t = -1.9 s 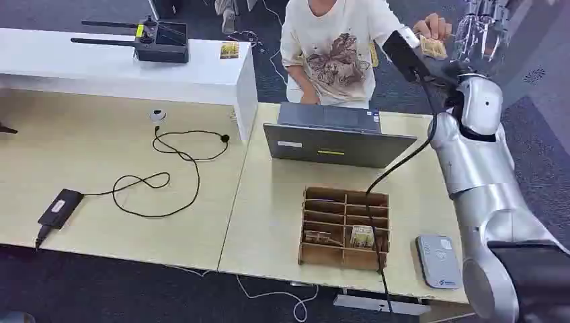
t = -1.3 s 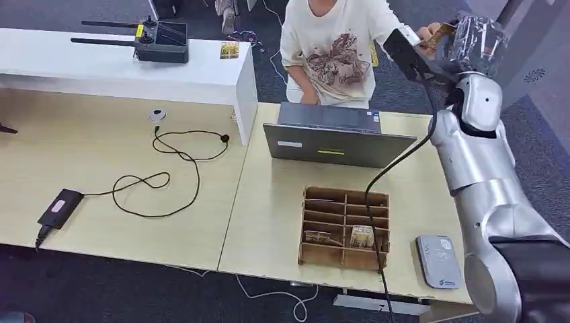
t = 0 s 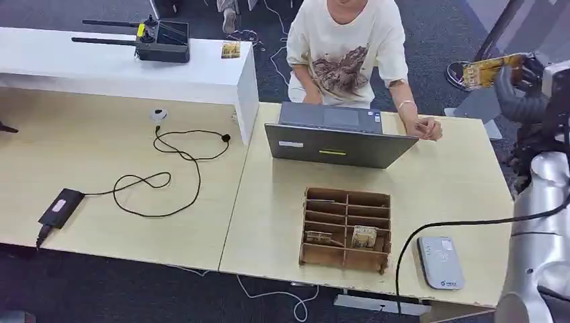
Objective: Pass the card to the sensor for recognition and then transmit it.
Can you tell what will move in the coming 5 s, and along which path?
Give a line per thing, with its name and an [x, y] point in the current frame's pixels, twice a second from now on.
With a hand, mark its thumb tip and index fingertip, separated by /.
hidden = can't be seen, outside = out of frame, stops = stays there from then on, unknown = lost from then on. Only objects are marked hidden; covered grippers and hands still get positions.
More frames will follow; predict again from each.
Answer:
yellow printed card: [492, 71] [495, 132] [499, 192] [489, 218] [471, 222] [462, 229] [460, 236] [454, 244] stops
robot hand: [505, 68]/[525, 59] [508, 128]/[525, 118] [510, 188]/[525, 176] [499, 215]/[510, 202] [478, 219]/[485, 205] [469, 225]/[475, 210] [466, 232]/[473, 217] [460, 239]/[466, 224] [458, 242]/[464, 227] stops
human hand on the right: [421, 129]/[425, 137] [418, 130]/[423, 138] [414, 130]/[420, 139] [411, 131]/[418, 140] [410, 132]/[417, 141] [407, 133]/[414, 141] [404, 133]/[412, 141] [403, 134]/[412, 143] [404, 134]/[412, 145] stops

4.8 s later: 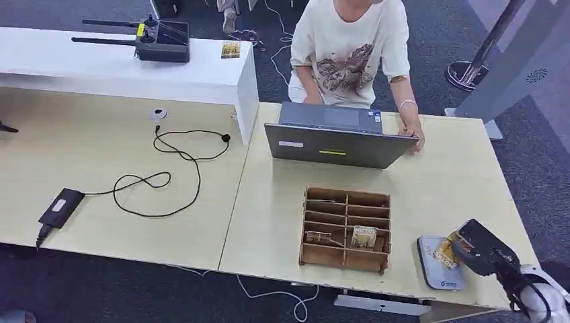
yellow printed card: [450, 251] [455, 240] [461, 228] [447, 191] [419, 137] [392, 83] [382, 63] [384, 65] [387, 68] [399, 88] [415, 116]
robot hand: [455, 245]/[460, 232] [461, 235]/[466, 221] [467, 224]/[472, 210] [451, 189]/[455, 174] [421, 138]/[423, 121] [391, 86]/[391, 68] [380, 67]/[381, 44] [381, 69]/[385, 37] [382, 70]/[389, 31] [416, 101]/[459, 68] [478, 153]/[554, 143]
human hand on the right: [405, 135]/[412, 148] [405, 135]/[412, 148] [405, 135]/[412, 147] [403, 134]/[411, 146] [402, 132]/[409, 143] [400, 130]/[406, 140] [396, 115]/[402, 123] [390, 90]/[398, 96] [384, 65]/[393, 70] [396, 84]/[403, 93] [412, 118]/[417, 133]

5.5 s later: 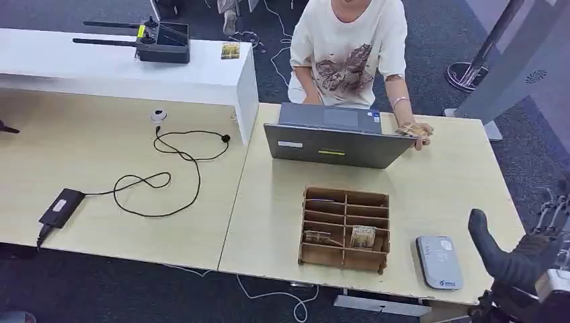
robot hand: [476, 212]/[547, 195] [398, 221]/[425, 203] [357, 225]/[385, 197] [338, 226]/[374, 179] [323, 230]/[362, 178] [325, 237]/[363, 186] [334, 240]/[364, 189] [332, 236]/[354, 186] [325, 226]/[340, 184] [322, 220]/[331, 188] [320, 216]/[323, 195]

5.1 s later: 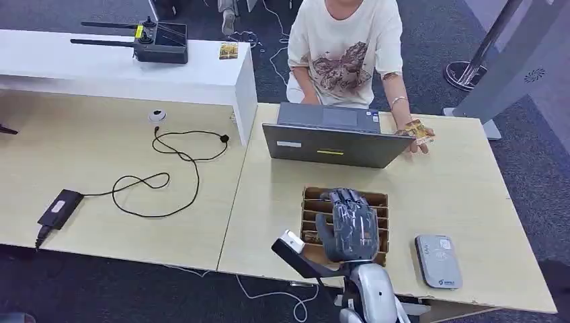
yellow printed card: [419, 131] [419, 131] [419, 131] [419, 131] [418, 133] [414, 139] [413, 146] [414, 144] [410, 139] [407, 136] [407, 136]
yellow printed card: [322, 203] [322, 203] [322, 203] [322, 203] [322, 203] [322, 203] [323, 199] [323, 197] [321, 197] [320, 197] [322, 191]
robot hand: [320, 216]/[322, 195] [323, 217]/[328, 192] [323, 214]/[327, 187] [322, 211]/[325, 187] [321, 211]/[324, 186] [322, 208]/[325, 186] [324, 204]/[327, 191] [324, 201]/[326, 190] [324, 200]/[324, 189] [324, 200]/[322, 188] [333, 195]/[327, 184]
human hand on the right: [407, 129]/[413, 151] [407, 129]/[413, 151] [407, 129]/[414, 151] [407, 129]/[414, 150] [407, 130]/[413, 149] [407, 134]/[413, 152] [408, 142]/[411, 156] [407, 137]/[414, 154] stops

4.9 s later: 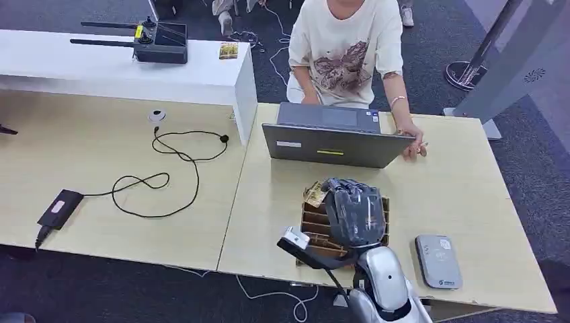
yellow printed card: [407, 136] [407, 136] hidden hidden hidden hidden hidden hidden hidden [367, 61] [404, 116]
yellow printed card: [319, 195] [340, 168] [342, 117] [347, 67] [356, 44] hidden hidden hidden hidden [363, 58] [407, 112]
robot hand: [329, 198]/[323, 187] [358, 177]/[354, 163] [361, 123]/[356, 110] [359, 69]/[353, 57] [352, 42]/[347, 32] [357, 48]/[355, 38] [361, 56]/[359, 47] [363, 59]/[361, 50] [364, 60]/[363, 50] [383, 44]/[403, 13] [419, 25]/[464, 2]
human hand on the right: [405, 137]/[412, 158] [405, 137]/[411, 157] [404, 137]/[411, 155] outside outside outside outside outside outside [367, 64]/[363, 80] [404, 115]/[405, 132]

